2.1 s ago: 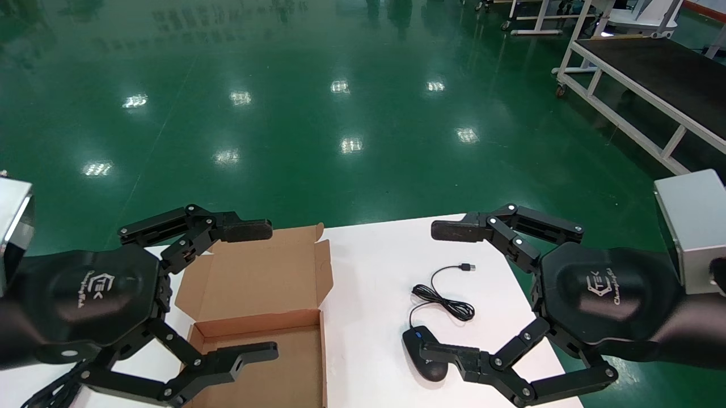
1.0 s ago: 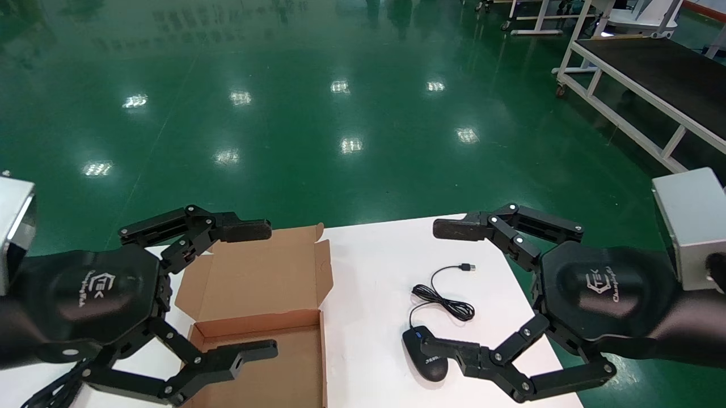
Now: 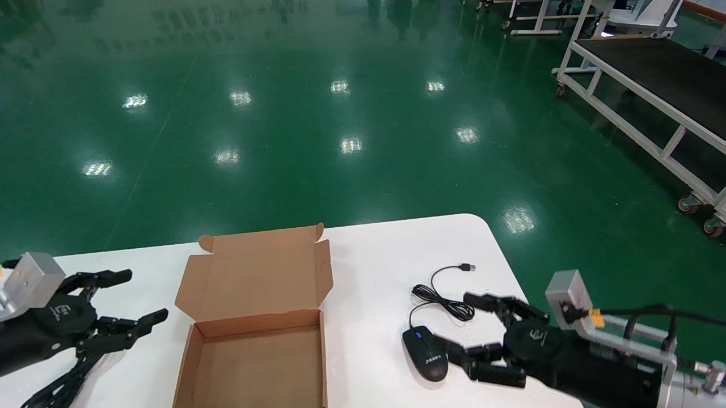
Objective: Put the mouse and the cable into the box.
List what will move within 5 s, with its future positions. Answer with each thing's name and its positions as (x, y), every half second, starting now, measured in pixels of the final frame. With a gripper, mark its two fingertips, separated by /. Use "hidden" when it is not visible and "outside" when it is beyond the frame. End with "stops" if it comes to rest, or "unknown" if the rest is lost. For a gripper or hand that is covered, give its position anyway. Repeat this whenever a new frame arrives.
left gripper: (132, 274)/(167, 314) (109, 289)/(149, 324) (82, 295)/(125, 326) (79, 295)/(122, 325) (74, 296)/(118, 326) (64, 309)/(107, 339) (57, 343)/(96, 373) (61, 357)/(105, 384) (62, 356)/(105, 385) (64, 360)/(106, 391) (61, 364)/(104, 396)
right gripper: (464, 298)/(432, 340) (455, 334)/(423, 382) (451, 337)/(421, 384) (451, 337)/(421, 384) (449, 335)/(418, 380) (447, 339)/(415, 381) (453, 354)/(422, 396) (458, 346)/(428, 389) (457, 326)/(426, 365) (453, 310)/(422, 350) (445, 301)/(412, 338)

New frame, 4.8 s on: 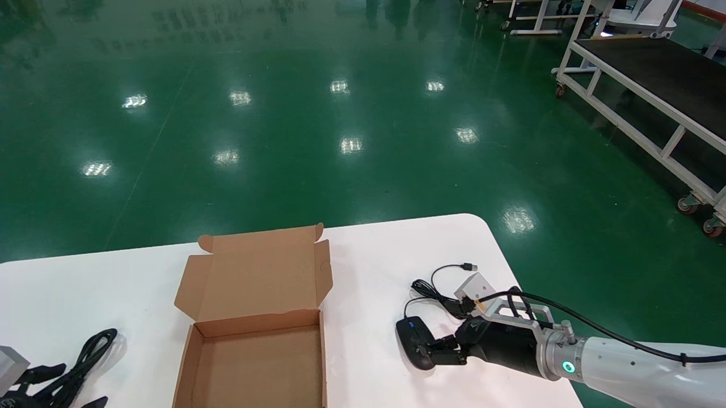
black wired mouse: (417, 342) (417, 342) (417, 342) (417, 342) (420, 342) (424, 341) (425, 341) (425, 341) (425, 343) (377, 347) (300, 344)
coiled black cable: (71, 379) (71, 379) (71, 379) (71, 379) (71, 379) (71, 379) (71, 379) (71, 379) (71, 379) (82, 354) (98, 319)
left gripper: (66, 367)/(108, 400) (53, 359)/(98, 390) (50, 367)/(95, 399) (50, 370)/(94, 401) (49, 369)/(93, 401) (47, 368)/(91, 400) (47, 368)/(90, 400) (47, 368)/(90, 400) (47, 368)/(90, 400) (63, 352)/(97, 373) (87, 331)/(108, 337)
right gripper: (447, 305)/(417, 348) (441, 295)/(404, 323) (433, 298)/(395, 320) (428, 309)/(387, 332) (431, 313)/(390, 337) (434, 312)/(395, 338) (431, 308)/(394, 338) (430, 308)/(393, 340) (433, 319)/(398, 352) (392, 333)/(363, 367) (321, 335)/(301, 369)

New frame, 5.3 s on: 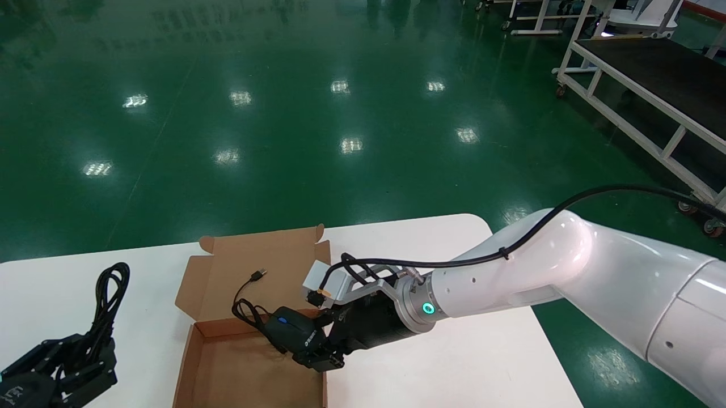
black wired mouse: (293, 331) (284, 327) (284, 331) (269, 378) (261, 391) stops
coiled black cable: (98, 324) (100, 326) (127, 309) (183, 295) (212, 310) (238, 340) (248, 353) (251, 349) (250, 352) (248, 357) (246, 360)
left gripper: (86, 337)/(108, 342) (88, 340)/(109, 344) (113, 317)/(135, 324) (169, 303)/(189, 315) (197, 314)/(216, 329) (223, 340)/(238, 356) (232, 350)/(248, 366) (234, 350)/(252, 371) (230, 333)/(252, 371) (225, 313)/(251, 371) (220, 296)/(250, 371)
right gripper: (314, 322)/(293, 356) (304, 318)/(283, 351) (303, 316)/(281, 352) (305, 308)/(283, 352) (346, 277)/(321, 321) (384, 253)/(356, 296) (390, 251)/(361, 294) (390, 250)/(362, 294) (391, 248)/(362, 291) stops

